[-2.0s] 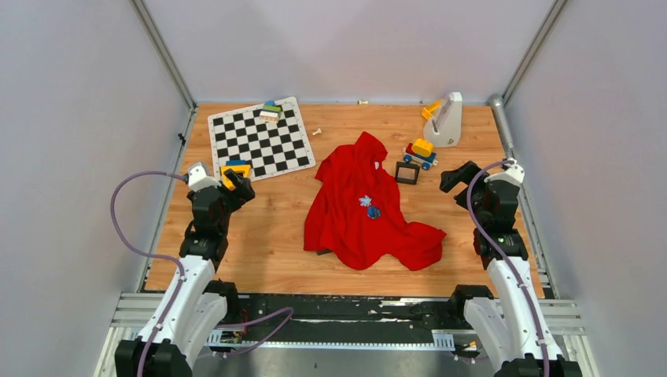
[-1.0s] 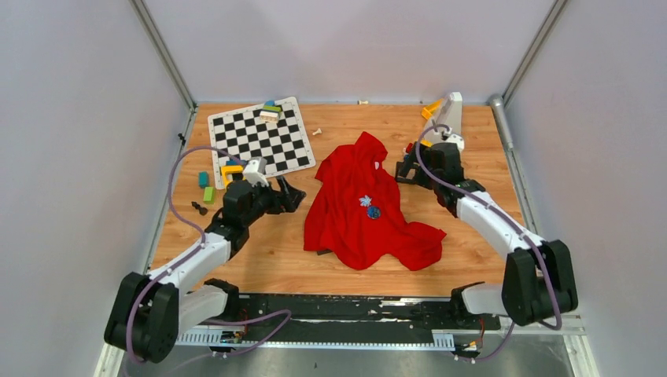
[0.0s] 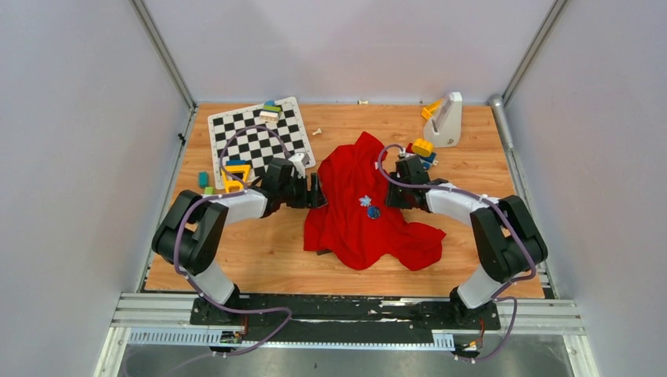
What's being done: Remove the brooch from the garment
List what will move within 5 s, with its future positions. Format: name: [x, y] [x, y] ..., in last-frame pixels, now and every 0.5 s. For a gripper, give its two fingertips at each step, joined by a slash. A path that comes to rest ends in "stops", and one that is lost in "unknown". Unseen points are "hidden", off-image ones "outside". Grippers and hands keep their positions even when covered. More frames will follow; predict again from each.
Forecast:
red garment: [365, 208] [365, 208] [343, 193] [306, 170] [293, 197] [299, 205] [290, 205] stops
pale silvery brooch: [365, 201] [365, 201] [355, 188] [336, 166] [320, 171] [330, 193] [322, 193] [320, 196] [320, 196] [318, 195] [314, 193]
black chess piece: hidden hidden hidden [199, 207] [199, 207] hidden [182, 217] [172, 219] [162, 220] [157, 222] [155, 224]
robot's left gripper: [309, 202]/[327, 202] [322, 201]/[324, 201] [315, 163]/[315, 163] [239, 131]/[239, 131] [221, 162]/[221, 162] [248, 187]/[274, 180] [301, 192]/[311, 198] [310, 188]/[318, 195] [316, 189]/[321, 194] [320, 195]/[320, 195] [313, 189]/[313, 189]
robot's right gripper: [387, 202]/[394, 203] [389, 198]/[390, 198] [388, 166]/[389, 166] [352, 143]/[352, 143] [352, 160]/[353, 160] [350, 184]/[350, 184] [341, 178]/[341, 178] [337, 183]/[338, 183] [336, 184]/[337, 184] [337, 185]/[337, 185] [345, 191]/[346, 191]

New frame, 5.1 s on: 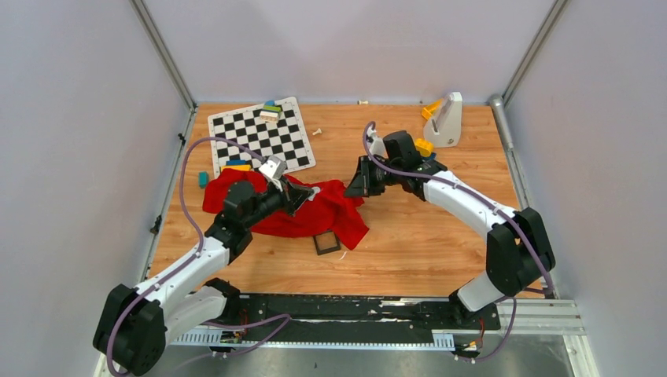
red garment: [287, 206] [286, 207] [283, 207] [282, 208] [288, 214] [292, 218] stops
pale silvery brooch: [314, 193] [319, 194] [314, 183] [313, 176] [313, 175] [315, 178] [317, 179] [317, 179] [318, 181] stops
dark blue round brooch: hidden hidden hidden hidden [356, 201] [358, 207] [359, 212] [359, 213] [358, 216] [358, 220] [357, 223]
robot's left gripper: [312, 189]/[312, 189] [316, 191]/[316, 191] [311, 181]/[311, 181] [308, 173]/[308, 173] [308, 171]/[308, 171] [310, 175]/[310, 175] [313, 176]/[313, 176] [313, 176]/[313, 176] [313, 175]/[313, 175] [316, 180]/[316, 180] [316, 180]/[316, 180]
robot's right gripper: [345, 194]/[346, 194] [334, 210]/[335, 210] [334, 204]/[334, 204] [330, 209]/[341, 206] [322, 183]/[328, 183] [320, 180]/[324, 178] [318, 180]/[321, 179] [318, 179]/[319, 179] [315, 178]/[316, 178] [316, 190]/[323, 185] [326, 193]/[329, 189]

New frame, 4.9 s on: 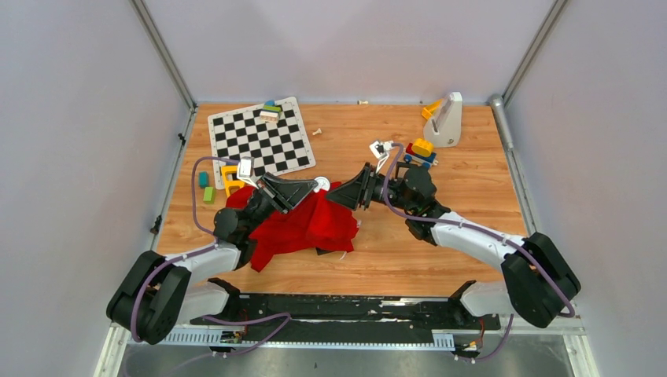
pale silvery brooch: [322, 184] [321, 182] [321, 184] [328, 186] [323, 192] [317, 195] [318, 195] [315, 196] [313, 192] stops
robot's left gripper: [316, 180]/[316, 180] [316, 180]/[316, 180] [313, 181]/[313, 182] [305, 180]/[306, 184] [309, 190]/[310, 193] [311, 192]/[311, 193] [314, 195]/[314, 195] [309, 194]/[309, 194] [306, 190]/[306, 190] stops
robot's right gripper: [326, 193]/[329, 190] [323, 188]/[325, 186] [324, 189]/[325, 188] [334, 190]/[334, 190] [327, 199]/[327, 198] [322, 200]/[322, 200] [321, 200]/[322, 199] [321, 205]/[324, 204] [317, 196]/[318, 195] [314, 194]/[316, 193] [312, 192]/[313, 192]

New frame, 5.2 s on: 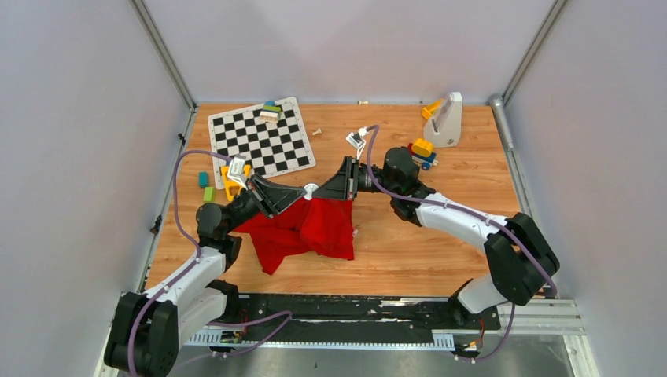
pale silvery brooch: [311, 191] [312, 193] [311, 194] [312, 198] [312, 198] [314, 199] [312, 201] [304, 208] [309, 209] [319, 204] [321, 200]
dark blue round brooch: [354, 232] [357, 233] [361, 234] [362, 235] [362, 236] [364, 237] [364, 238] [364, 236] [366, 225] stops
robot's left gripper: [306, 190]/[306, 190] [308, 190]/[308, 190] [308, 193]/[308, 193] [309, 197]/[309, 197] [310, 197]/[310, 197] [313, 198]/[313, 198] [308, 200]/[308, 200] [303, 205]/[303, 205] [306, 205]/[306, 205] [315, 196]/[315, 196] [315, 194]/[315, 194]
robot's right gripper: [312, 193]/[313, 193] [312, 196]/[313, 196] [312, 198]/[312, 198] [313, 201]/[314, 202] [313, 202]/[314, 202] [314, 203]/[323, 204] [318, 214]/[322, 212] [324, 195]/[325, 195] [345, 161]/[360, 165] [342, 202]/[347, 197] [326, 206]/[329, 200]

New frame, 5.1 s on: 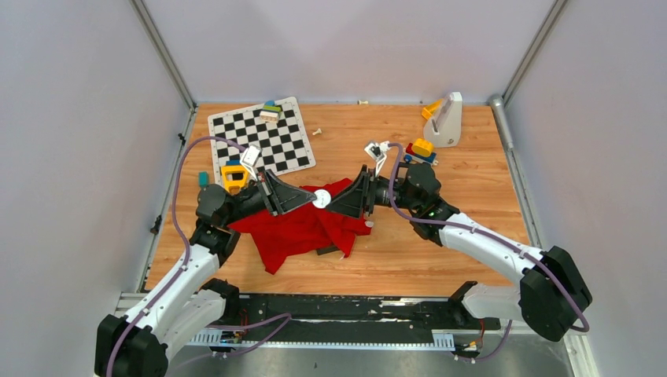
pale silvery brooch: [321, 199] [321, 201] [321, 201] [321, 201] [321, 201] [320, 200] [318, 199] [315, 199] [313, 200] [318, 208] [316, 216]
robot's left gripper: [315, 194]/[315, 194] [315, 196]/[315, 196] [315, 196]/[315, 196] [315, 196]/[315, 196] [315, 196]/[315, 196] [315, 196]/[315, 196] [313, 196]/[313, 196] [310, 196]/[310, 196] [307, 197]/[307, 197] [311, 206]/[311, 206] [314, 211]/[314, 211]
robot's right gripper: [326, 206]/[329, 200] [322, 202]/[325, 196] [322, 199]/[323, 196] [327, 202]/[330, 197] [321, 208]/[324, 201] [318, 201]/[320, 198] [317, 200]/[317, 199] [315, 198]/[315, 197] [316, 193]/[321, 192] [343, 184]/[360, 186] [408, 168]/[425, 190]

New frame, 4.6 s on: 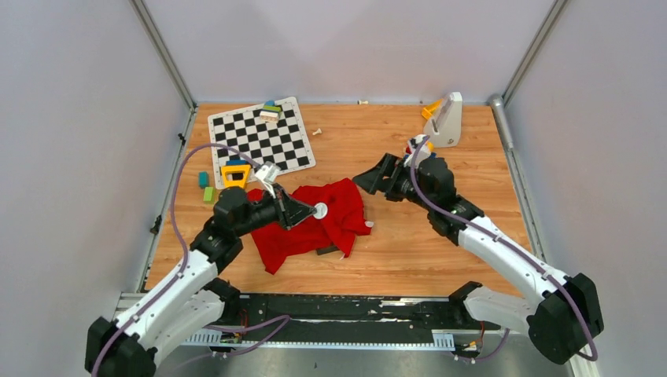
pale silvery brooch: [320, 210] [311, 216] [279, 217] [274, 209] [278, 205] [280, 205] [292, 206] [323, 204] [354, 200] [374, 207] [377, 212]
black square display box: hidden [406, 173] [406, 173] [406, 173] [406, 173] [406, 174] [398, 181] [387, 200] [382, 222] [382, 230] [382, 231]
robot's left gripper: [316, 209]/[316, 209] [309, 210]/[309, 210] [263, 220]/[263, 220] [270, 204]/[270, 204] [273, 204]/[273, 204] [273, 203]/[273, 203] [279, 202]/[279, 202] [320, 204]/[320, 204] [358, 193]/[358, 193] [370, 208]/[370, 208] [373, 213]/[373, 213]
robot's right gripper: [355, 178]/[374, 184] [411, 165]/[425, 188] [414, 159]/[421, 180] [412, 164]/[414, 173] [413, 164]/[415, 173] [412, 167]/[413, 171] [408, 170]/[410, 173] [390, 195]/[393, 197] [392, 214]/[394, 214] [392, 219]/[394, 220] [391, 220]/[393, 221]

